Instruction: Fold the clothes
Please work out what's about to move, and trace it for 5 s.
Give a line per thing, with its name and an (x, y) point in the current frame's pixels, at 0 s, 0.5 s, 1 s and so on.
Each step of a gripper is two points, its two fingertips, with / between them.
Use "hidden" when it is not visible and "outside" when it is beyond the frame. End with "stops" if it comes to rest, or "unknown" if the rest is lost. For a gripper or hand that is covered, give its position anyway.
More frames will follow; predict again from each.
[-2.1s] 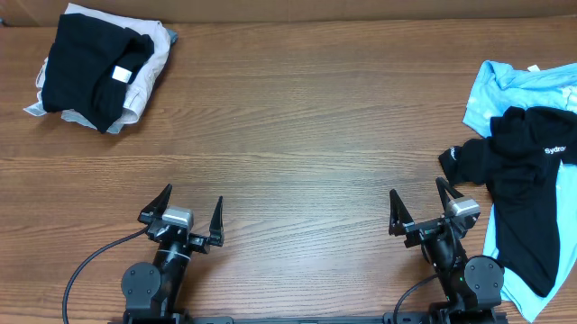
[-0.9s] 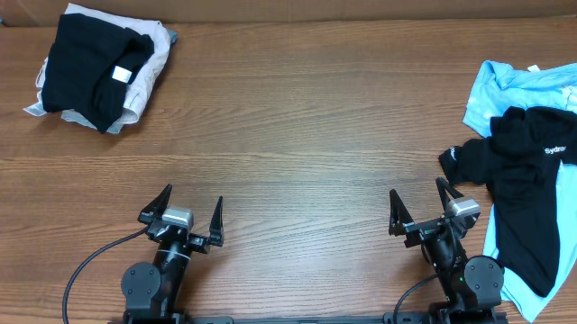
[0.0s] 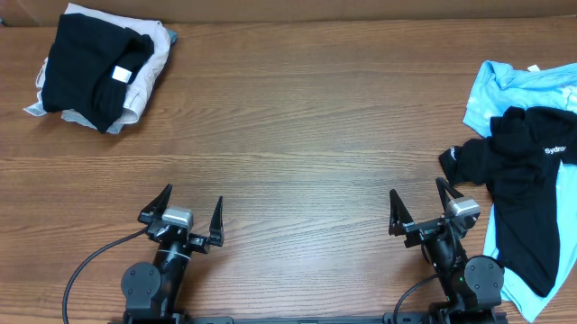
robot's left gripper: (172, 186)/(219, 197) (172, 186)/(219, 197) (171, 181)/(219, 193) (151, 178)/(209, 193) (151, 142)/(206, 154) (176, 143)/(220, 147) (197, 151)/(236, 153) (218, 139)/(258, 140) (231, 141)/(272, 147) stops
robot's right gripper: (393, 191)/(438, 180) (393, 191)/(438, 180) (408, 184)/(458, 169) (447, 194)/(512, 176) (446, 138)/(511, 129) (395, 113)/(443, 114) (421, 136)/(464, 154) (424, 156)/(450, 170) (431, 155)/(455, 169) (439, 151)/(457, 162) (446, 163)/(446, 163)

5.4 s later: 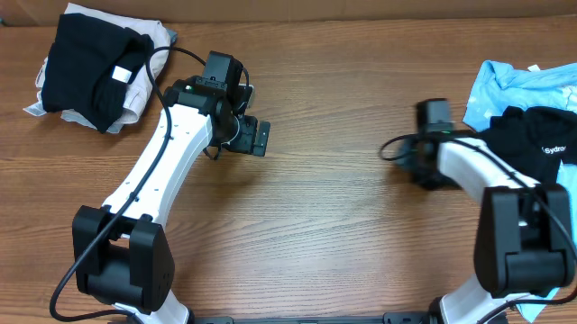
black T-shirt: (518, 179) (469, 174) (441, 178) (417, 181) (417, 181) (417, 181) (417, 181) (404, 175) (362, 159) (339, 150) (304, 145)
light blue T-shirt: (539, 164) (531, 160) (526, 158) stops
robot's left gripper: (222, 139)/(264, 146) (220, 140)/(262, 144) (215, 138)/(257, 143) (213, 137)/(256, 141) (217, 137)/(260, 141) (246, 126)/(284, 139) (262, 140)/(283, 150) (272, 106)/(272, 106) (264, 34)/(264, 34) (242, 40)/(242, 40) (218, 27)/(218, 27)
robot's right gripper: (409, 162)/(409, 162) (272, 146)/(272, 146) (262, 143)/(264, 145) (263, 131)/(282, 147) (368, 109)/(385, 135) (480, 105)/(500, 139) (467, 114)/(491, 144) (433, 129)/(463, 153) (381, 159)/(408, 173) (358, 209)/(386, 217) (311, 180)/(341, 180)

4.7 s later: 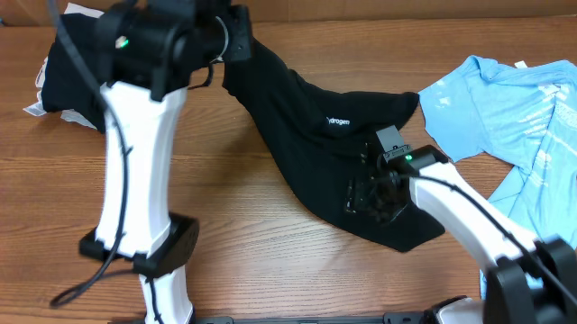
black T-shirt: (335, 149) (288, 143) (286, 145) (278, 141) (277, 155) (276, 168) (276, 178) stops
robot's left gripper: (233, 34)/(233, 34) (232, 29)/(232, 29) (239, 31)/(239, 31) (171, 23)/(172, 23) (107, 73)/(107, 73) (176, 53)/(176, 53) (213, 55)/(214, 55) stops
robot's right gripper: (345, 206)/(373, 211) (284, 170)/(315, 164) (279, 192)/(294, 191) (336, 188)/(336, 188) (382, 205)/(384, 204) (363, 145)/(364, 146) (378, 96)/(409, 109) (332, 179)/(366, 186) (328, 201)/(357, 200) (331, 197)/(353, 196) (337, 200)/(344, 199)

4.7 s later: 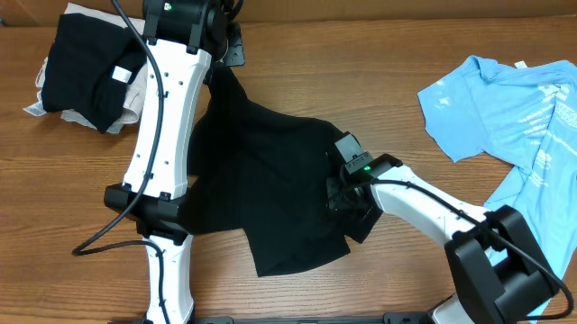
black T-shirt: (276, 181) (276, 181) (277, 178) (276, 168) (289, 112) (261, 135) (292, 213) (304, 186) (304, 168) (302, 159) (301, 164)
robot's left gripper: (214, 59)/(215, 59) (215, 59)/(215, 59) (215, 59)/(215, 59) (208, 50)/(208, 50) outside outside (4, 126)/(4, 125) (130, 68)/(130, 68) (186, 34)/(186, 34) (189, 81)/(189, 81) (195, 112)/(195, 112)
robot's right gripper: (332, 199)/(350, 197) (340, 200)/(341, 200) (356, 183)/(356, 183) (365, 144)/(365, 144) (476, 75)/(477, 75) (557, 87)/(557, 87) outside (483, 119)/(483, 119) (448, 81)/(448, 81) (441, 103)/(441, 103) (433, 131)/(433, 131)

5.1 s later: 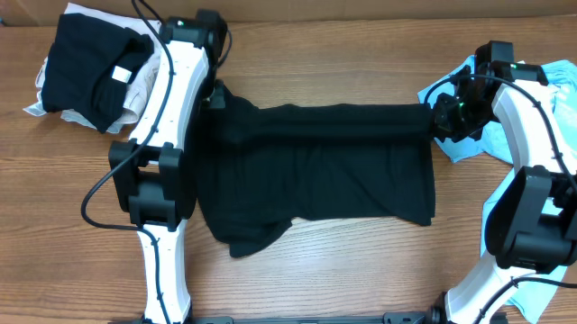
robot's left gripper: (195, 120)/(198, 120) (182, 133)/(209, 134) (147, 78)/(200, 70) (123, 106)/(189, 96) (126, 186)/(185, 168) (175, 213)/(223, 200) (203, 237)/(239, 230) (224, 256)/(246, 252) (228, 252)/(248, 249) (232, 245)/(254, 242) (257, 252)/(257, 252)
robot's right gripper: (432, 131)/(433, 132) (418, 133)/(444, 144) (437, 97)/(466, 109) (456, 134)/(493, 145) (459, 167)/(497, 179) (437, 180)/(471, 193) (426, 182)/(459, 197) stops

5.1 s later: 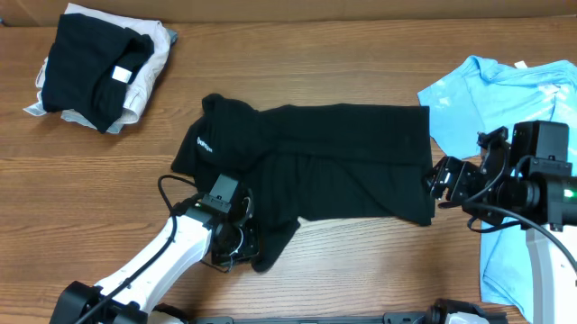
black T-shirt: (300, 167) (300, 166) (300, 166) (301, 165) (302, 160) (304, 157) (304, 148) stops
robot's left gripper: (258, 257)/(258, 257) (253, 228)/(254, 228) (245, 222)/(245, 222) (243, 218)/(243, 218) (226, 201)/(226, 201) (219, 187)/(220, 187) (214, 144)/(214, 144) (211, 121)/(224, 119) (179, 143)/(220, 133) (125, 137)/(167, 120) (125, 141)/(168, 125)
robot's right gripper: (423, 181)/(460, 198) (412, 202)/(440, 221) (410, 217)/(430, 236) (414, 220)/(424, 231) (422, 226)/(422, 226) (435, 203)/(435, 203) (439, 171)/(439, 171) (432, 156)/(436, 160) (421, 144)/(449, 163) (415, 154)/(433, 166) (406, 157)/(406, 158)

